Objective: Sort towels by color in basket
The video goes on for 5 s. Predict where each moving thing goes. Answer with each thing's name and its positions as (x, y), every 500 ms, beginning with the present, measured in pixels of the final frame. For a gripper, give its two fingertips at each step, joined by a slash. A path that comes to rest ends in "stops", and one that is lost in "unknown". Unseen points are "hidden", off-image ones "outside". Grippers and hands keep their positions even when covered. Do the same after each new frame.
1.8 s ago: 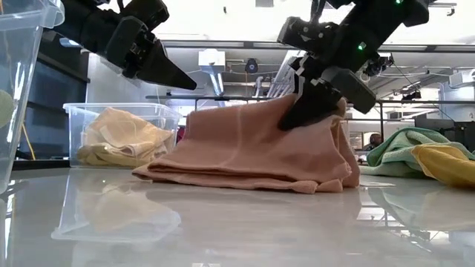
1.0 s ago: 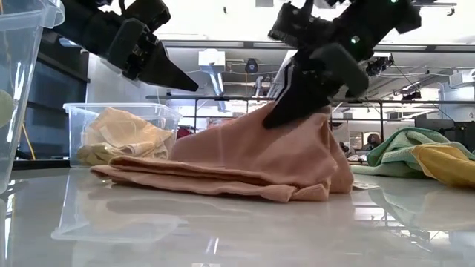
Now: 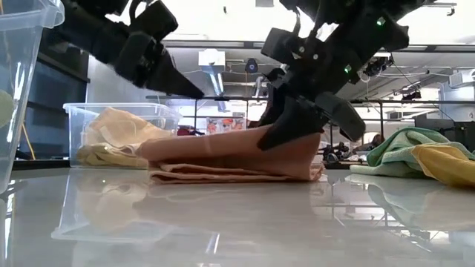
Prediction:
pink towel: (234, 156) (236, 158) (236, 160) (208, 120) (165, 85) (138, 88) (127, 112) (124, 120) (123, 125) (123, 126) (124, 133)
robot's left gripper: (202, 95)/(202, 95) (212, 111)/(212, 110) (198, 172)/(197, 172) (196, 140)/(195, 141) (161, 43)/(161, 43) (124, 83)/(124, 84) (113, 79)/(114, 87) (142, 96)/(144, 98) (140, 125)/(140, 125) (121, 97)/(121, 97) (112, 132)/(112, 132)
robot's right gripper: (262, 143)/(257, 136) (268, 73)/(263, 78) (263, 78)/(260, 81) (257, 79)/(258, 81) (259, 73)/(260, 74) (261, 76)/(261, 76) (261, 76)/(262, 77) (260, 77)/(261, 77) (260, 82)/(261, 82) stops

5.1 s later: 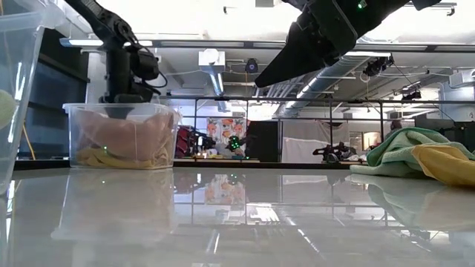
yellow towel: (450, 165) (450, 165) (450, 166) (440, 170) (413, 174) (375, 165) (321, 145) (270, 129) (269, 125) (231, 100) (189, 96)
robot's left gripper: (117, 134)/(117, 134) (133, 92)/(133, 92) (167, 56)/(167, 56) (177, 38)/(177, 38) (190, 40)/(190, 40) (210, 68)/(210, 68) (236, 61)/(231, 60) (266, 67)/(269, 78) (259, 99)/(262, 108) (242, 95)/(242, 96) (160, 36)/(161, 37)
robot's right gripper: (260, 83)/(261, 82) (286, 104)/(285, 101) outside outside (432, 191)/(431, 190) (376, 172)/(376, 171) (315, 133)/(316, 133) (268, 91)/(269, 93) (262, 78)/(262, 80) (275, 57)/(276, 64) (293, 50)/(295, 55)

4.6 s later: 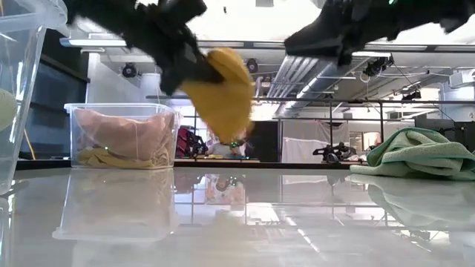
yellow towel: (221, 94) (181, 97) (142, 100) (131, 105) (128, 111) stops
green towel: (417, 156) (417, 156) (417, 156) (417, 156) (417, 156) (417, 156) (417, 156) (417, 156) (414, 157) (398, 162) (342, 140)
robot's left gripper: (223, 79)/(223, 81) (155, 41)/(155, 41) (134, 98)/(136, 98) (117, 81)/(126, 82) (125, 108)/(129, 108) (121, 106)/(126, 108) (134, 64)/(143, 61) (187, 37)/(186, 31) (218, 19)/(214, 10) (243, 36)/(238, 32) (265, 40)/(261, 40)
robot's right gripper: (284, 49)/(286, 55) (293, 54)/(295, 59) (293, 60)/(295, 64) (294, 64)/(297, 69) (295, 65)/(297, 69) (296, 67)/(298, 71) (298, 73)/(300, 76) (349, 105)/(353, 106) (397, 137)/(409, 132) (375, 174)/(379, 175) (329, 120)/(329, 121)

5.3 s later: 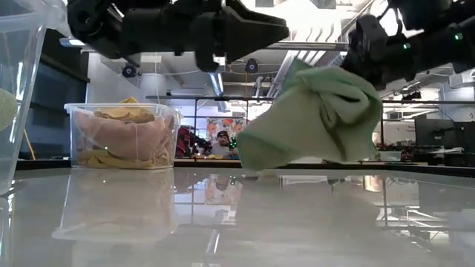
green towel: (315, 119) (308, 98) (293, 92) hidden hidden hidden hidden hidden hidden (7, 11) (12, 22)
robot's left gripper: (284, 23)/(286, 32) (304, 53)/(311, 74) (299, 83)/(300, 89) outside outside outside outside outside stops
robot's right gripper: (314, 91)/(314, 91) (302, 57)/(302, 58) (293, 44)/(290, 50) (304, 14)/(301, 21) (298, 28)/(295, 33) (298, 27)/(294, 32) (297, 26)/(294, 31) (300, 30)/(296, 35) stops

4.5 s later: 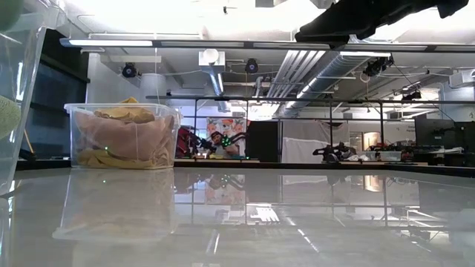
green towel: (7, 11) (12, 22) (17, 32) (20, 41) (17, 42) (14, 44) (12, 45) (9, 36) stops
clear plastic basket: (19, 90) (24, 90) (28, 90) (30, 90) (26, 90) (22, 89) (19, 89) (15, 86) stops
robot's left gripper: outside outside outside outside outside outside (93, 42)/(93, 42) outside (73, 27)/(73, 27) (166, 15)/(166, 15) (138, 27)/(138, 27)
robot's right gripper: (301, 34)/(297, 39) (301, 34)/(297, 38) (301, 34)/(297, 38) (301, 34)/(297, 39) (301, 34)/(297, 38) (302, 35)/(298, 40) (304, 41)/(301, 47) (305, 42)/(301, 48) (301, 60)/(300, 65) (336, 79)/(335, 81) (390, 39)/(390, 39)

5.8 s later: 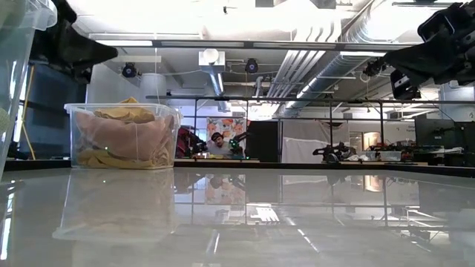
robot's left gripper: (117, 52)/(117, 52) (119, 64)/(119, 64) (120, 70)/(120, 70) stops

